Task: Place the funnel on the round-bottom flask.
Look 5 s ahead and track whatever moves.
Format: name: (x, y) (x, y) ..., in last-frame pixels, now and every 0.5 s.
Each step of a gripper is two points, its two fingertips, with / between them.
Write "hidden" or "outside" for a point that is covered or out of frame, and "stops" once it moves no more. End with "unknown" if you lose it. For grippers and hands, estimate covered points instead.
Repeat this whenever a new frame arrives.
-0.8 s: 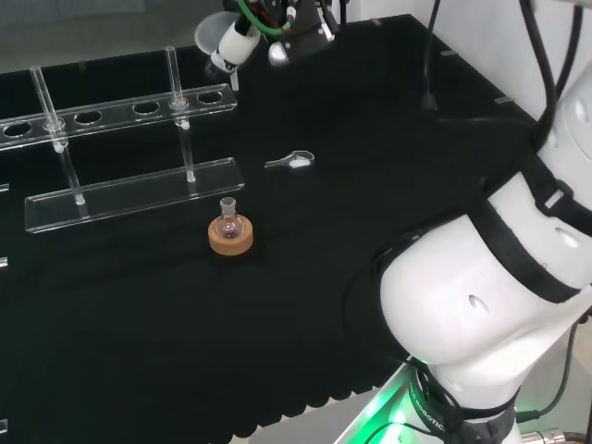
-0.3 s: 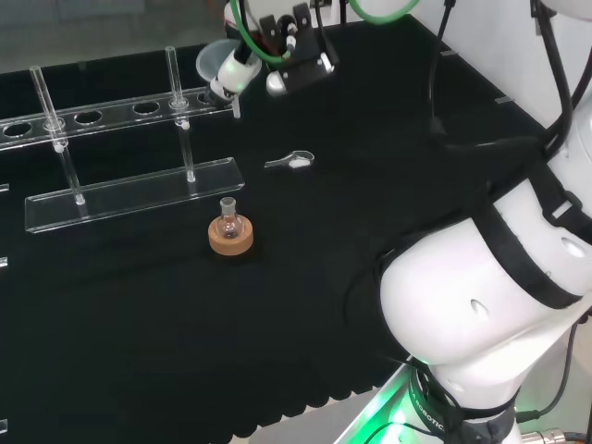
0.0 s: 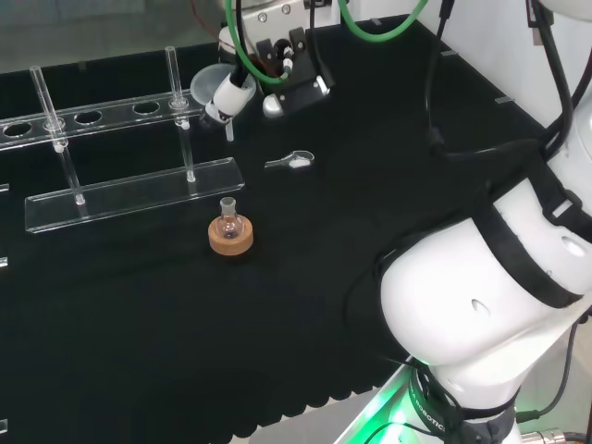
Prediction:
translucent plastic funnel: (219, 98) (214, 130) (214, 143) (215, 157) (215, 165) (216, 165) (223, 163) (223, 169) (225, 174) (224, 179) (227, 182)
robot gripper: (204, 123)/(217, 117) (200, 153)/(213, 147) (200, 166)/(213, 160) (201, 180)/(213, 173) (200, 188)/(212, 181) (202, 188)/(214, 181) (210, 185)/(222, 178) (210, 190)/(222, 183) (211, 194)/(223, 187) (210, 199)/(222, 191) (213, 202)/(225, 194)

